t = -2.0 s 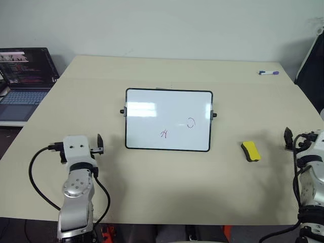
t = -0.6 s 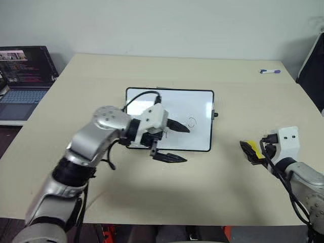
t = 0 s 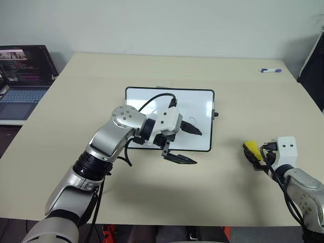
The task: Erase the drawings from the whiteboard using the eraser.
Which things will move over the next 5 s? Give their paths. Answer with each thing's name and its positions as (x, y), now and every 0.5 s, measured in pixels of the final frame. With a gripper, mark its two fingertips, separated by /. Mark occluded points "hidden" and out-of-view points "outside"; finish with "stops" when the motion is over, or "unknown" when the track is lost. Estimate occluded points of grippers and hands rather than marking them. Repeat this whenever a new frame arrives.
yellow and black eraser: (251, 151) (255, 150) (231, 130) (215, 123) (200, 116) (199, 115) (201, 116) (202, 117) (201, 119) (200, 120) (196, 136)
left gripper: (202, 135)/(197, 162) (200, 134)/(196, 161) (173, 125)/(181, 147) (167, 133)/(176, 154) (160, 140)/(171, 161) (159, 143)/(170, 163) (160, 144)/(171, 165) (160, 145)/(171, 166) (159, 145)/(170, 165) (158, 145)/(170, 165) (142, 145)/(153, 163)
right gripper: (243, 145)/(269, 142) (246, 144)/(260, 143) (219, 125)/(233, 125) (206, 122)/(217, 118) (194, 119)/(201, 110) (194, 118)/(201, 109) (196, 119)/(203, 110) (197, 120)/(204, 111) (196, 122)/(202, 113) (194, 123)/(201, 114) (190, 140)/(196, 130)

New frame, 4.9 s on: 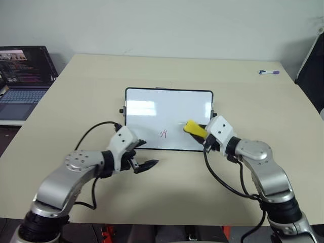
yellow and black eraser: (195, 130) (199, 160) (173, 133) (170, 124) (172, 127) (170, 130) (169, 140) (169, 139) (169, 136) (168, 134) (167, 133)
left gripper: (147, 142)/(159, 160) (120, 154)/(132, 172) (128, 150)/(138, 169) (130, 152)/(140, 171) (132, 152)/(142, 172) (134, 152)/(143, 172) (134, 152)/(144, 171) (135, 151)/(145, 171) (136, 151)/(146, 170) (137, 151)/(147, 170) (138, 151)/(148, 170)
right gripper: (189, 133)/(196, 124) (193, 167)/(196, 154) (168, 137)/(171, 127) (166, 128)/(168, 118) (168, 131)/(169, 120) (166, 135)/(167, 124) (166, 146)/(165, 135) (165, 144)/(164, 133) (165, 141)/(165, 130) (165, 140)/(165, 129) (163, 138)/(164, 127)

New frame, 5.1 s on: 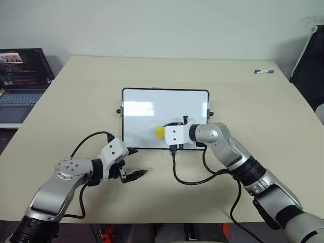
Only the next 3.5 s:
yellow and black eraser: (166, 133) (172, 134) (183, 131) (220, 118) (239, 144) (240, 142) (238, 141) (242, 143)
left gripper: (139, 151)/(148, 171) (141, 149)/(150, 169) (147, 145)/(155, 166) (172, 130)/(178, 154) (216, 136)/(214, 161) (209, 132)/(208, 156) (154, 117)/(168, 133) (103, 141)/(128, 144)
right gripper: (163, 138)/(163, 126) (168, 139)/(168, 128) (179, 137)/(180, 126) (208, 118)/(221, 113) (230, 141)/(244, 139) (227, 137)/(243, 134) (213, 144)/(235, 135) (225, 157)/(249, 151)

